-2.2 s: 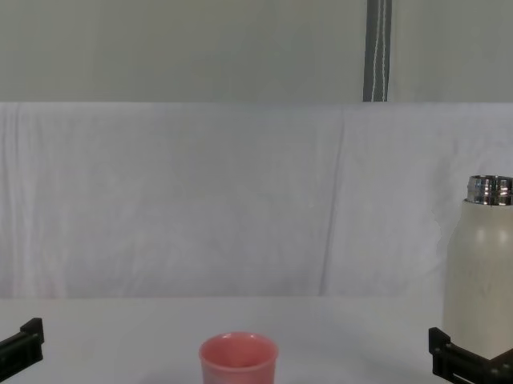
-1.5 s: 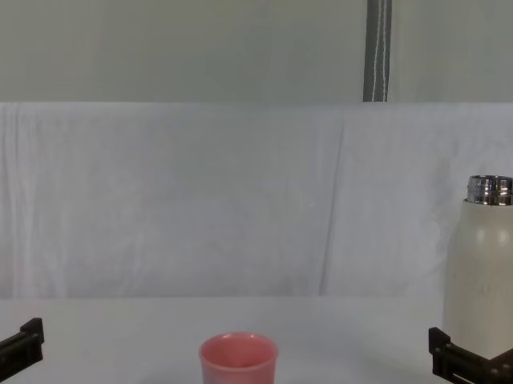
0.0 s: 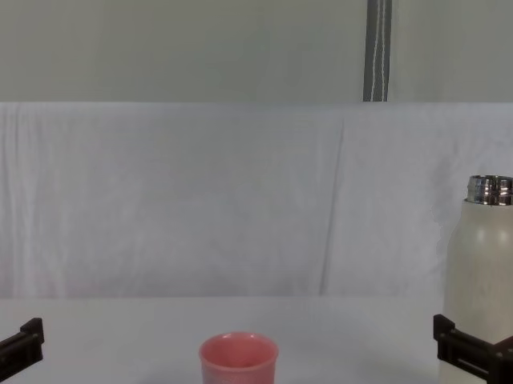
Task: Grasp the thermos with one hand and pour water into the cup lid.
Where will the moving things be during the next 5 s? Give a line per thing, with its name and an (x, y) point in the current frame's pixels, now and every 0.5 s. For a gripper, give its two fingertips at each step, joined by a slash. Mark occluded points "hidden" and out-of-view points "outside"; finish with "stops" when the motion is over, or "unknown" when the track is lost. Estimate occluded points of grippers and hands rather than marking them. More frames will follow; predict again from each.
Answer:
cream thermos bottle: (485, 302) (485, 302) (485, 302) (485, 302) (485, 302) (485, 302) (485, 302) (483, 301) (480, 300) (479, 300) (485, 287)
robot's right gripper: (436, 314)/outside (443, 310)/outside (442, 308)/outside (443, 309)/outside (459, 303)/outside (468, 306)/outside (455, 300)/outside (447, 295)/outside (439, 296)/(508, 292) stops

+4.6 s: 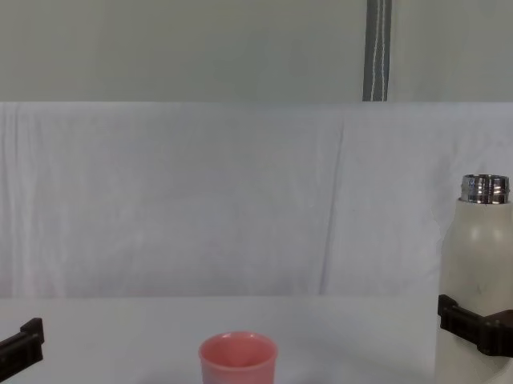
cream thermos bottle: (479, 300) (486, 284) (487, 268) (461, 258) (436, 247) (411, 242) (388, 258) (366, 275) (368, 289) (373, 292) (372, 292)
robot's right gripper: (440, 295)/(505, 292) (442, 294)/(507, 291) (457, 259)/outside (442, 252)/(507, 230) (409, 245)/(467, 204) (374, 263)/(424, 209) (357, 286)/(398, 223) (345, 305)/(375, 234) (352, 328)/(371, 252) (360, 328)/(376, 253) (359, 328)/(375, 253)

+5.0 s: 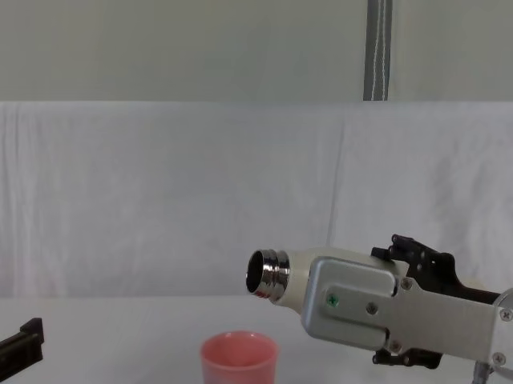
cream thermos bottle: (372, 292) (373, 292) (367, 288) (366, 291) (366, 290) (368, 283) (369, 276) (369, 272) (368, 271) (368, 269) (369, 266)
robot's right gripper: (359, 328)/(375, 253) (360, 329)/(375, 254) (355, 323)/(367, 249) (357, 326)/(364, 251) (359, 324)/(362, 250) (361, 319)/(362, 245) (363, 309)/(364, 234) (363, 305)/(364, 230) (362, 304)/(363, 230) (362, 302)/(362, 228) (363, 298)/(362, 224)

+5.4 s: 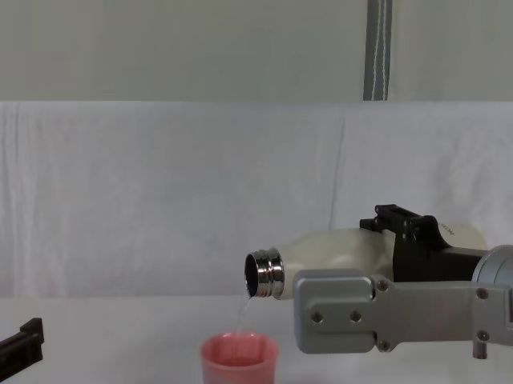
cream thermos bottle: (370, 265) (372, 265) (374, 263) (375, 262) (373, 260) (361, 252) (357, 241) (375, 232) (387, 232) (397, 234) (406, 232)
robot's right gripper: (364, 298)/(364, 224) (366, 298)/(365, 224) (368, 297)/(366, 223) (370, 295)/(369, 221) (369, 295)/(368, 222) (347, 286)/(355, 212) (338, 272)/(363, 201) (346, 259)/(388, 197) (362, 253)/(414, 202) (366, 254)/(421, 205) (367, 252)/(422, 204)

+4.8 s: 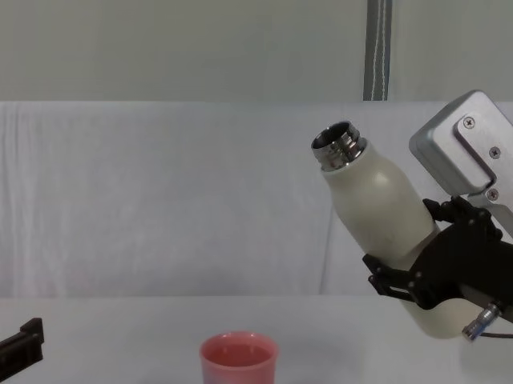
cream thermos bottle: (398, 234) (417, 229) (452, 246) (466, 266) (465, 283) (468, 290) (469, 293) (471, 298) (471, 300) stops
robot's right gripper: (366, 254)/(420, 205) (385, 240)/(447, 206) (414, 247)/(481, 230) (427, 265)/(495, 256) (426, 282)/(494, 273) (430, 288)/(498, 280) (429, 289)/(497, 282) (433, 294)/(501, 287) stops

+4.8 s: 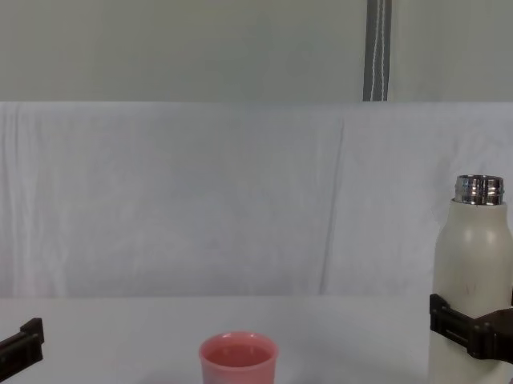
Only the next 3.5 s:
robot's right gripper: (431, 294)/(503, 287) (435, 295)/(508, 289) (443, 297)/outside (454, 309)/outside (434, 332)/outside (390, 349)/(470, 321) (389, 360)/(468, 332) (391, 360)/(469, 333)

